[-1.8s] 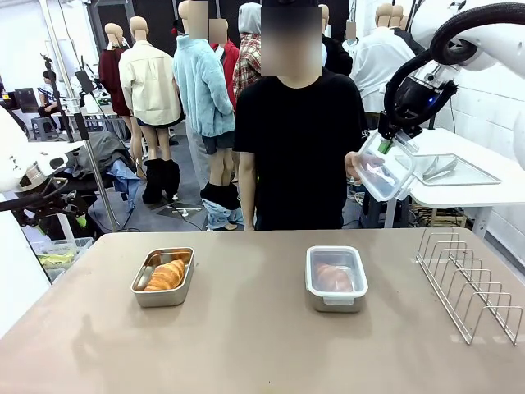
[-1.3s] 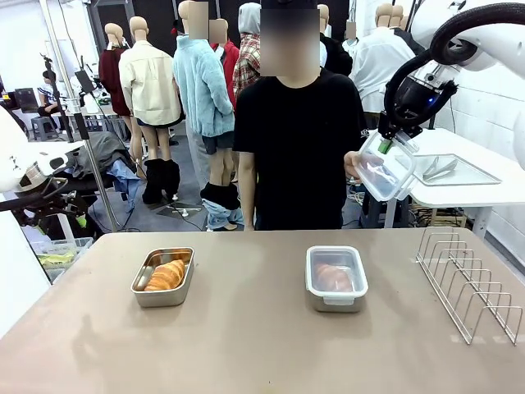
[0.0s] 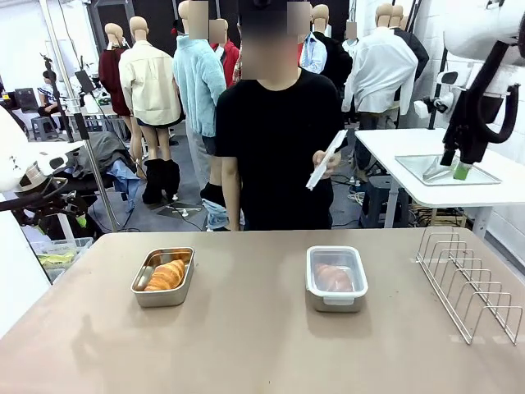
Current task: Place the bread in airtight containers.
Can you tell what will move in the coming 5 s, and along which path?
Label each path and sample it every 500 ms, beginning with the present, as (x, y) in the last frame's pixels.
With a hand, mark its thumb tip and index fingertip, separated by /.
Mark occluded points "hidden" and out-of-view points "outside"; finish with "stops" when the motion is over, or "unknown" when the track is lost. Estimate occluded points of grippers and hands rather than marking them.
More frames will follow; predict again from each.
clear plastic lid with white rim: (326, 159) (324, 163) (322, 167) (326, 170) (337, 176) (316, 180) (291, 175) (256, 181) (188, 231) (164, 262) (162, 267)
hand on the left: outside outside outside outside outside (262, 194)/(256, 200) (253, 181)/(251, 186) (232, 179)/(232, 184) (168, 227)/(156, 232) (145, 259)/(129, 266) (144, 265)/(130, 274)
hand on the right: (324, 154)/(331, 162) (322, 155)/(328, 165) (321, 157)/(326, 167) (326, 158)/(330, 169) (340, 164)/(344, 172) (336, 166)/(324, 175) (315, 166)/(302, 175) (284, 176)/(272, 185) (211, 225)/(216, 239) (185, 256)/(199, 269) (183, 262)/(198, 276)

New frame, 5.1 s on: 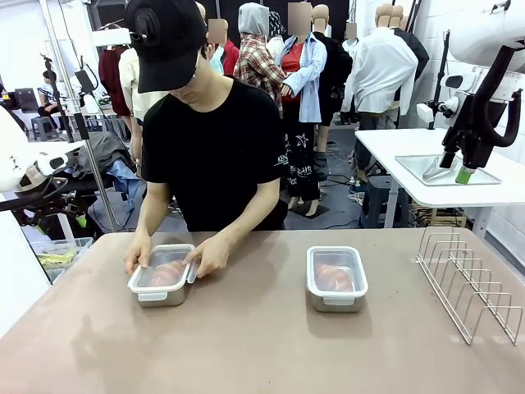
hand on the left: (144, 265)/(130, 274) (142, 275)/(131, 295) (148, 275)/(135, 292) (158, 278)/(143, 294) (172, 283)/(158, 301) (172, 283)/(152, 305) (217, 208)/(208, 211) (236, 238)/(233, 245) outside outside outside
hand on the right: (183, 263)/(198, 277) (169, 264)/(172, 286) (171, 264)/(174, 287) (169, 260)/(173, 280) (164, 253)/(167, 259) (168, 252)/(171, 259) (306, 213)/(309, 217) (337, 235)/(342, 242) (331, 236)/(337, 243) outside outside

